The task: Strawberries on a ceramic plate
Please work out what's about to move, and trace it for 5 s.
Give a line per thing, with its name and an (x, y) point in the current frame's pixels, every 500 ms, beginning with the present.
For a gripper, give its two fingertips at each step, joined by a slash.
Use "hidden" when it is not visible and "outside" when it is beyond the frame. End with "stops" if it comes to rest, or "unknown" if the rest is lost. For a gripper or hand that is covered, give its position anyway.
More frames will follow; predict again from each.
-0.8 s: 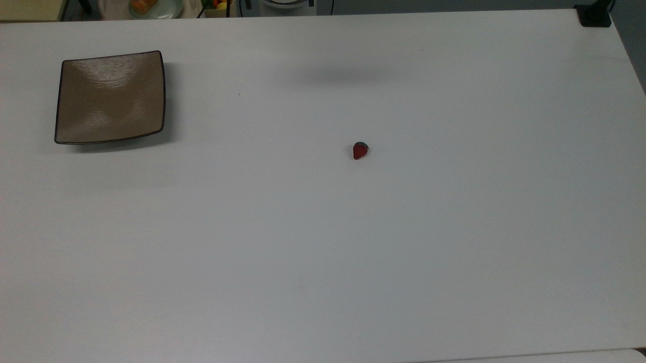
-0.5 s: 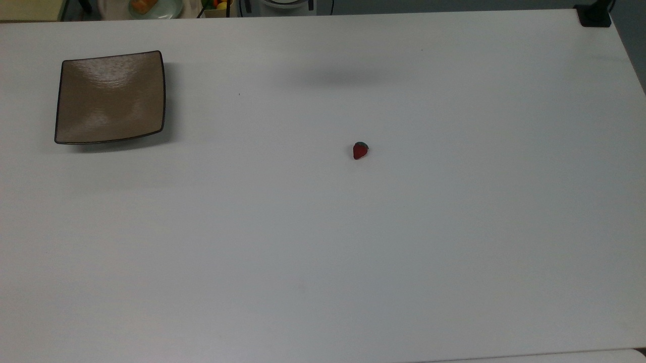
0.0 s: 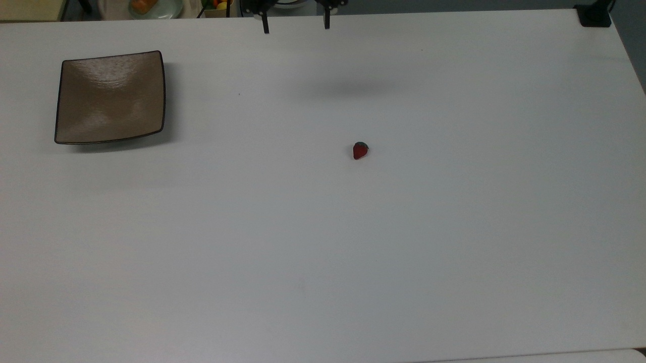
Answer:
red strawberry: (360, 150) (360, 150) (360, 150) (360, 150) (360, 150) (360, 150) (360, 151) (358, 150) (345, 128) (299, 76) (246, 43)
gripper: (268, 28)/(322, 24) (302, 73)/(353, 65) (328, 107)/(375, 97) (342, 131)/(385, 120) (341, 149)/(382, 138) (336, 153)/(376, 142) (344, 152)/(370, 144) (351, 152)/(365, 148) (337, 131)/(353, 128) (292, 72)/(311, 71) (238, 41)/(257, 39)

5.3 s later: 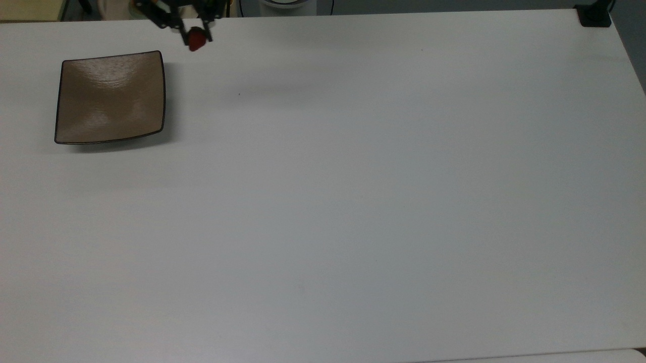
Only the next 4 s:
red strawberry: (196, 38) (138, 71) (129, 98) (120, 95) (113, 99) (116, 109) stops
gripper: (188, 41)/(207, 38) (131, 74)/(149, 71) (122, 99)/(139, 96) (111, 94)/(126, 90) (105, 97)/(120, 93) (90, 99)/(131, 88) (70, 24)/(121, 14) outside outside

